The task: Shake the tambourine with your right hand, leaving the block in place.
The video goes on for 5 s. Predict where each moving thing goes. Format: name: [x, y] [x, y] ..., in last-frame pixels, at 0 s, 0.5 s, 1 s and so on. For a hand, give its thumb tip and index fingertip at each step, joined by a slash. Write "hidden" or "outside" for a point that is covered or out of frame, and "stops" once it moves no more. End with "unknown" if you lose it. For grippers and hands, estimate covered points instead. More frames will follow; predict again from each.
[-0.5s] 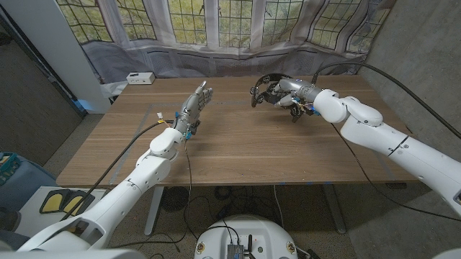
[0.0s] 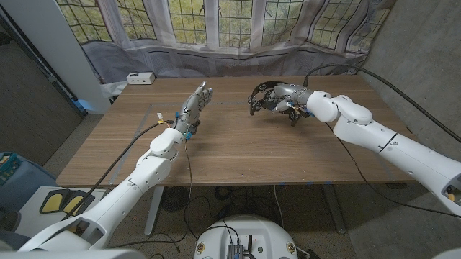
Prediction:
black crescent tambourine: [273, 99] [270, 104] [267, 110] [264, 115] [264, 115] stops
right robot hand: [274, 111]/[267, 100] [271, 116]/[264, 105] [268, 122]/[261, 110] [265, 126]/[258, 115] [264, 127]/[257, 115] [264, 128]/[257, 116] [264, 128]/[256, 117] [264, 128]/[256, 117] [262, 127]/[256, 117] [261, 128]/[255, 117] [260, 132]/[255, 119]

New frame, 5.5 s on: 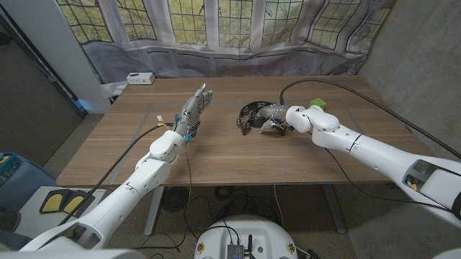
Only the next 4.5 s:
right robot hand: [259, 132]/[255, 119] [260, 132]/[255, 118] [260, 129]/[253, 117] [259, 125]/[253, 114] [259, 119]/[256, 108] [259, 112]/[258, 102] [260, 105]/[261, 95] [265, 96]/[266, 87] [274, 87]/[277, 78] [282, 81]/[285, 73]

